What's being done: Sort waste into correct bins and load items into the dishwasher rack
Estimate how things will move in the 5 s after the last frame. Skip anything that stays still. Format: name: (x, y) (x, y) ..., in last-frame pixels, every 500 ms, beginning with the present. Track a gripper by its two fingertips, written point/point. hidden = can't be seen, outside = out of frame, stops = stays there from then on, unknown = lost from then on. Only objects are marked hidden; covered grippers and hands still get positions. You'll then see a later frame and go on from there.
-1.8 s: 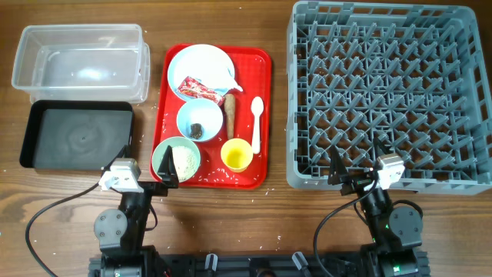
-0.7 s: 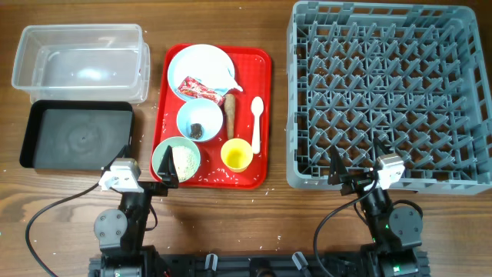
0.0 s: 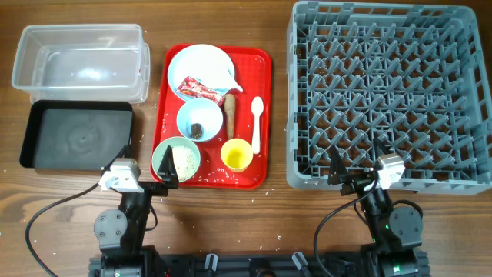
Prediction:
red snack wrapper: (201, 91) (201, 91) (201, 91) (203, 90) (206, 85) (189, 77) (145, 76) (104, 78) stops
large white napkin: (216, 75) (216, 75) (216, 75) (217, 75) (213, 76) (187, 76) (148, 69) (118, 59) (111, 55) stops
small crumpled white tissue: (196, 61) (196, 61) (196, 61) hidden hidden (198, 41) (190, 38) (183, 36) (183, 36) hidden hidden
robot's left gripper: (128, 146)/(168, 147) (135, 129)/(174, 133) (158, 63)/(196, 58) (188, 83)/(219, 73) (202, 80)/(202, 80) (181, 34)/(181, 34) (133, 30)/(133, 30) (88, 57)/(111, 30) (163, 2)/(201, 3) (175, 25)/(199, 23) (177, 36)/(194, 33)
robot's right gripper: (333, 146)/(373, 138) (341, 140)/(383, 132) (336, 117)/(380, 109) (325, 128)/(365, 120) (325, 131)/(365, 123) (325, 131)/(365, 123) (325, 131)/(365, 123) (321, 132)/(359, 125) stops

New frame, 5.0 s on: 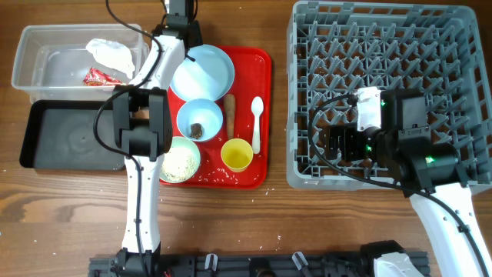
small crumpled white tissue: hidden hidden (88, 71) hidden (87, 82) (87, 82) (87, 82) (88, 80) (88, 79) hidden hidden
green bowl: (176, 160) (176, 160) (176, 160) (176, 160) (176, 160) (175, 160) (114, 130) (103, 104) (95, 102) (125, 124) (160, 148)
white rice: (178, 163) (178, 163) (178, 163) (178, 163) (178, 163) (177, 164) (112, 137) (98, 134) (93, 139) stops
robot's left gripper: (177, 36)/(194, 33) (179, 27)/(179, 27) (72, 54)/(105, 33) (104, 83)/(147, 63) (187, 146)/(209, 143) (199, 155)/(200, 155) (143, 112)/(143, 112) (96, 98)/(96, 98) (71, 93)/(71, 93) (103, 108)/(103, 108) (193, 150)/(193, 150)
robot's right gripper: (321, 135)/(359, 129) (321, 131)/(359, 124) (321, 130)/(359, 123) (315, 131)/(352, 124) (314, 133)/(351, 125) (314, 133)/(351, 125) (314, 133)/(351, 125) (314, 131)/(351, 123) (314, 132)/(351, 125) (314, 129)/(350, 122) (310, 127)/(346, 121)

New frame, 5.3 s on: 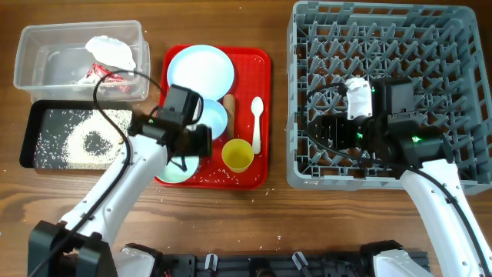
small blue bowl: (204, 120) (204, 120) (198, 114) (98, 129) (143, 113) (178, 103) (177, 116) stops
yellow cup: (238, 155) (238, 156) (238, 156) (238, 156) (238, 156) (238, 156) (238, 156) (239, 153) (240, 136) (241, 120) (241, 112)
robot's left gripper: (188, 148)/(209, 147) (216, 122)/(232, 128) (216, 109)/(216, 109) (103, 111)/(103, 111) (80, 105)/(80, 105) (196, 100)/(196, 100) (188, 117)/(204, 116) (222, 142)/(240, 146) (227, 152)/(227, 152) (235, 118)/(235, 118) (235, 117)/(235, 117)
robot's right gripper: (310, 127)/(346, 121) (310, 127)/(346, 121) (310, 127)/(346, 121) (310, 126)/(346, 120) (310, 128)/(346, 123) (310, 129)/(345, 123) (310, 129)/(345, 123) (310, 129)/(345, 123) (310, 129)/(345, 123) (269, 122)/(285, 102) (241, 125)/(245, 106)

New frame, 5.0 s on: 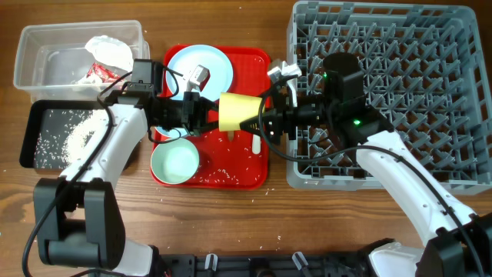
yellow cup: (241, 112) (239, 109) (240, 109) (247, 110) (292, 113) (331, 118) (334, 135) (338, 152) (340, 163) stops
robot's left gripper: (235, 117)/(235, 117) (234, 115)/(234, 115) (234, 116)/(234, 116) (235, 116)/(235, 116) (236, 119)/(235, 114) (212, 124)/(219, 121) (206, 124)/(214, 121) (204, 124)/(213, 121) (213, 116)/(223, 114) (230, 101)/(242, 100) (220, 113)/(242, 112)
robot's right gripper: (242, 126)/(246, 106) (241, 122)/(243, 104) (251, 114)/(252, 96) (251, 119)/(252, 99) (291, 90)/(294, 77) (342, 125)/(366, 130) (340, 133)/(365, 135) (338, 135)/(363, 138) (324, 126)/(365, 128) (324, 120)/(365, 121) (324, 120)/(365, 122)

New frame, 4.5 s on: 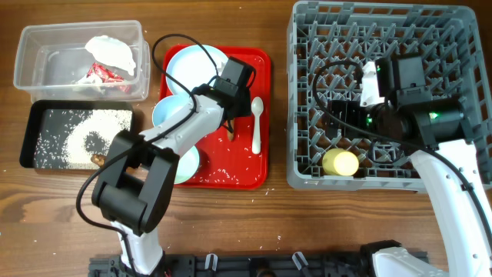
small blue bowl: (176, 116) (176, 116) (176, 116) (176, 116) (176, 116) (176, 116) (181, 116) (210, 102) (290, 51) (356, 8) (335, 22)
brown carrot: (229, 116) (230, 116) (229, 113) (162, 128) (108, 141) stops
robot's left gripper: (230, 102)/(242, 102) (220, 114)/(241, 113) (229, 111)/(231, 110) (98, 122)/(99, 120) (87, 135)/(106, 113) (106, 113)/(137, 88) stops
robot's right gripper: (324, 120)/(365, 122) (324, 120)/(365, 122) (324, 121)/(365, 123) (324, 122)/(365, 124) (286, 101)/(322, 94) (195, 128)/(221, 122) (194, 105)/(209, 106) (226, 108)/(226, 108) (360, 36)/(360, 36) (387, 10)/(387, 10) (374, 20)/(374, 21)

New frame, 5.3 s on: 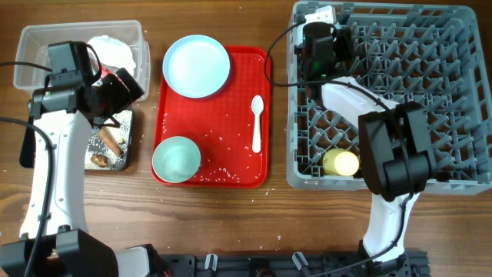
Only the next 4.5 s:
green bowl: (176, 160) (176, 160) (176, 160) (176, 160) (178, 159) (297, 78) (354, 78) (342, 97) (332, 99) (331, 99)
small blue bowl: (319, 37) (321, 46) stops
robot's right gripper: (342, 32)/(351, 30) (346, 40)/(359, 37) (299, 50)/(323, 48) (198, 148)/(213, 146) (198, 154)/(204, 153) (312, 87)/(313, 88) (373, 76)/(373, 76) (341, 91)/(354, 79) (231, 69)/(270, 51) (214, 77)/(235, 78)

